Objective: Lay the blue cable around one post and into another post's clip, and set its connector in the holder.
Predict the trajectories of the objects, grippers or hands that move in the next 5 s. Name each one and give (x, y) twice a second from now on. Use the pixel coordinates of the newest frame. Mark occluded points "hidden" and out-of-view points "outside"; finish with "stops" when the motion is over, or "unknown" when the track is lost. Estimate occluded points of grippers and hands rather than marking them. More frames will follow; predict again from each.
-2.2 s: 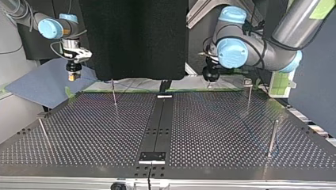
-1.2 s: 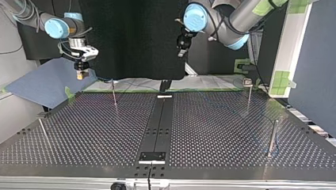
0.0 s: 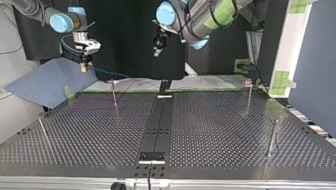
robot's left gripper: (156, 52) (151, 58) (146, 66) (154, 68) (157, 71) (154, 70) (152, 77) (156, 80) (156, 84) stops
robot's right gripper: (87, 68) (91, 67) (94, 67) stops

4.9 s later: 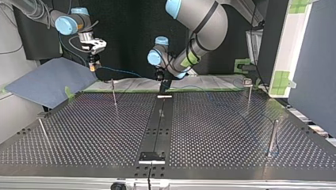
blue cable with connector: (198, 88) (198, 86) (197, 85) (195, 84) (193, 84) (191, 83) (187, 84) (185, 85) (184, 86) (184, 88) (184, 89)
robot's left gripper: (159, 84) (159, 84) (160, 84) (152, 83) (146, 77) (142, 74) (136, 73) (130, 69) (130, 72) (135, 76) (137, 78)
robot's right gripper: (95, 67) (95, 67) (95, 67) (90, 67) (82, 65) (73, 66) (68, 67) (64, 67) (63, 67) (65, 68) (64, 70)

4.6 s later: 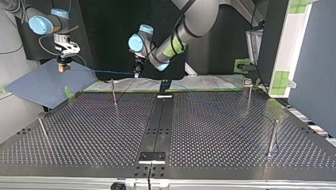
blue cable with connector: (184, 88) (184, 89) (184, 91) (184, 92) (184, 94) stops
robot's left gripper: (136, 77) (137, 79) (134, 78) (135, 80) (135, 81) (135, 82) (134, 84) (133, 84) (133, 83) (139, 81) (131, 85)
robot's right gripper: (65, 68) (64, 70) (70, 69) (71, 72) (74, 72) (75, 74) (76, 76) (77, 77) stops

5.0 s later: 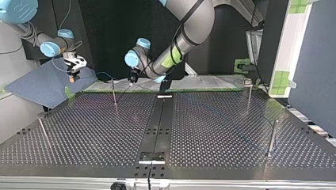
robot's left gripper: (131, 85) (132, 87) (133, 87) (133, 86) (132, 87) (134, 87) (134, 87) (132, 87) (127, 83) (123, 76) (123, 76)
robot's right gripper: (75, 79) (74, 80) (73, 81) (73, 83) (72, 85) (71, 87) (71, 89) (71, 88) stops

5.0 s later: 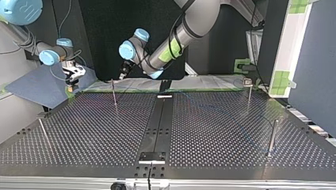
robot's left gripper: (123, 76) (123, 76) (128, 79) (132, 88) (137, 97) (138, 98) (146, 98) (162, 92) (172, 77) (181, 62) (188, 48)

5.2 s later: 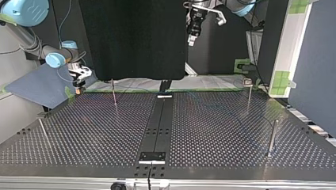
blue cable with connector: (186, 92) (186, 92) (187, 91) (187, 91) (185, 95) (180, 98) (174, 101) (167, 103) (164, 102) (161, 101) (159, 100)
robot's right gripper: (81, 90) (82, 91) (82, 96) (84, 100) (86, 100) (76, 105) (66, 105) (55, 103) (49, 104) (41, 106) (37, 109)

